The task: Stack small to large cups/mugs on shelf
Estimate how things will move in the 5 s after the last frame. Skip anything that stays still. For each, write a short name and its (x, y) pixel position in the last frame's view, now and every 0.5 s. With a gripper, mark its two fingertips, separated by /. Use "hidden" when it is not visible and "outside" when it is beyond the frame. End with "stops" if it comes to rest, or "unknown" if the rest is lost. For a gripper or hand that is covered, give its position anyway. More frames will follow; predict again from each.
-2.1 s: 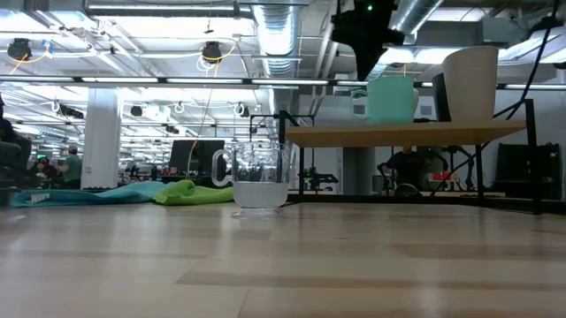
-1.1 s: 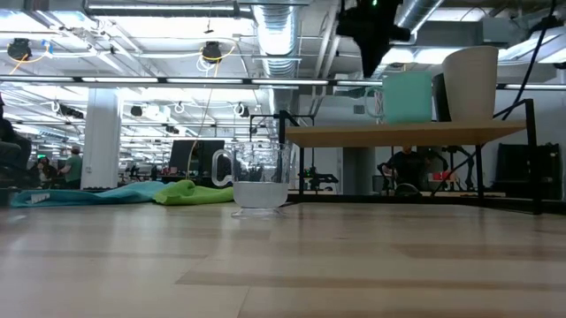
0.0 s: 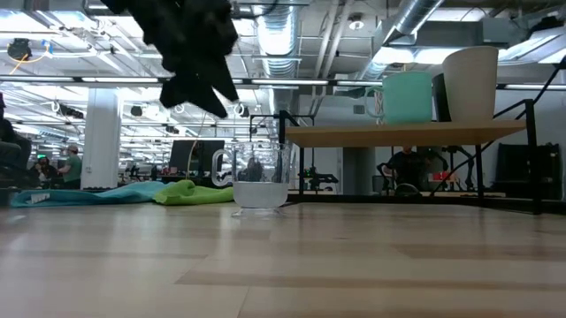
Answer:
clear glass mug: (257, 178) (257, 178) (272, 133) hidden hidden hidden hidden hidden (291, 49) (301, 83) (307, 104)
robot's left gripper: (226, 116)/(235, 101) (240, 165)/(250, 159) (262, 147)/(262, 147) outside outside outside outside outside (295, 55)/(295, 55) (305, 101)/(305, 101) (304, 102)/(305, 102)

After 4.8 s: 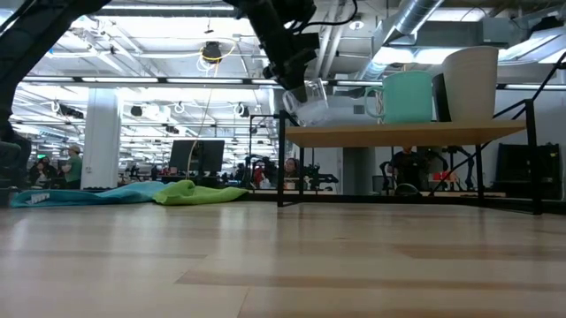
clear glass mug: (307, 103) (308, 105) (309, 106) (310, 108) (318, 109) (329, 109) (332, 110) (332, 110) (333, 110) (337, 111) (339, 113)
robot's left gripper: (305, 102)/(305, 102) (306, 99)/(310, 99) (307, 54)/(311, 52) (283, 67)/(283, 67) (295, 101)/(295, 101) (315, 94)/(315, 94) (293, 52)/(293, 52) outside outside stops
robot's right gripper: outside outside outside outside outside outside (350, 11)/(351, 11) (301, 89)/(301, 89) (311, 102)/(311, 102) (321, 107)/(321, 107) (327, 110)/(327, 110)

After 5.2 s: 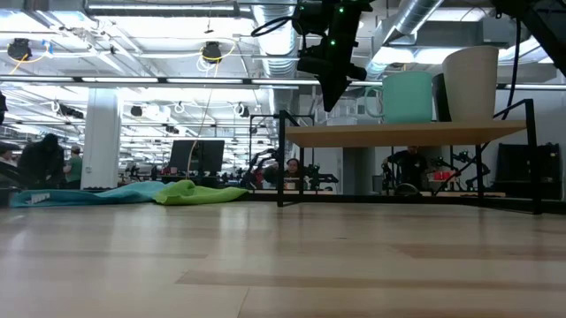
clear glass mug: hidden hidden hidden hidden hidden hidden hidden hidden (402, 3) hidden (336, 1)
robot's right gripper: (327, 110)/(327, 110) (365, 35)/(366, 35) outside outside outside outside outside outside outside outside outside

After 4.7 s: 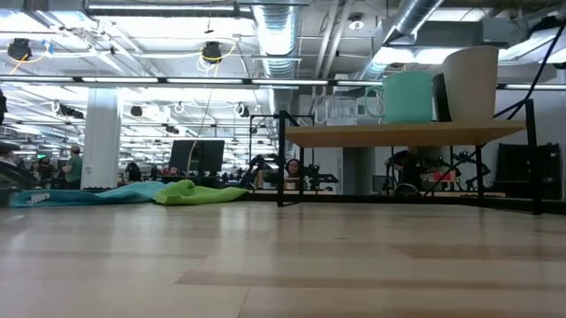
clear glass mug: hidden (336, 1) (332, 13) (301, 0) (295, 0) hidden hidden hidden hidden hidden hidden
robot's right gripper: outside outside (376, 18)/(375, 20) outside outside outside outside outside outside outside outside

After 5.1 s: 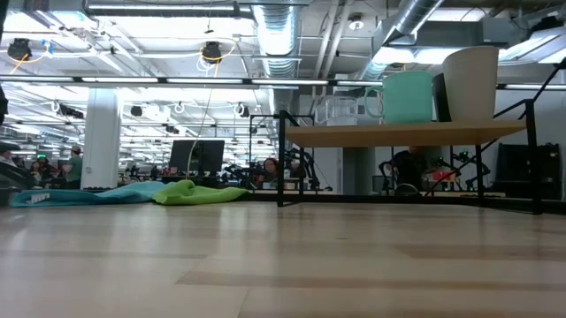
clear glass mug: hidden hidden hidden (319, 22) (317, 55) (319, 84) (326, 99) (332, 102) stops
robot's left gripper: outside outside outside (310, 23)/(337, 9) (297, 68)/(326, 57) (305, 80)/(335, 71) (314, 102)/(344, 93) (316, 109)/(346, 101) (317, 110)/(347, 102) (322, 110)/(352, 102) (320, 110)/(354, 102)

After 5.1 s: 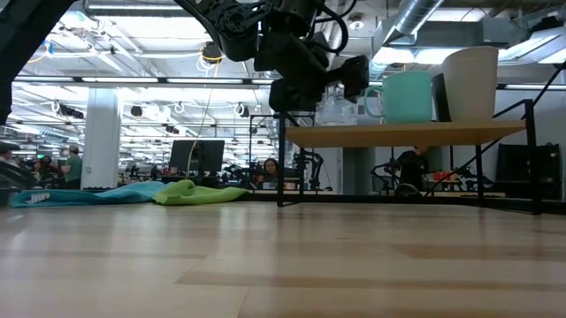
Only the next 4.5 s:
robot's left gripper: (318, 111)/(353, 103) (320, 104)/(354, 98) (325, 88)/(359, 85) (344, 9)/(380, 5) outside outside (140, 21)/outside (141, 37)/outside (148, 88)/(138, 45) (149, 87)/(139, 51)
robot's right gripper: outside outside outside outside outside outside outside outside outside/(494, 8) (511, 14)/(488, 34)

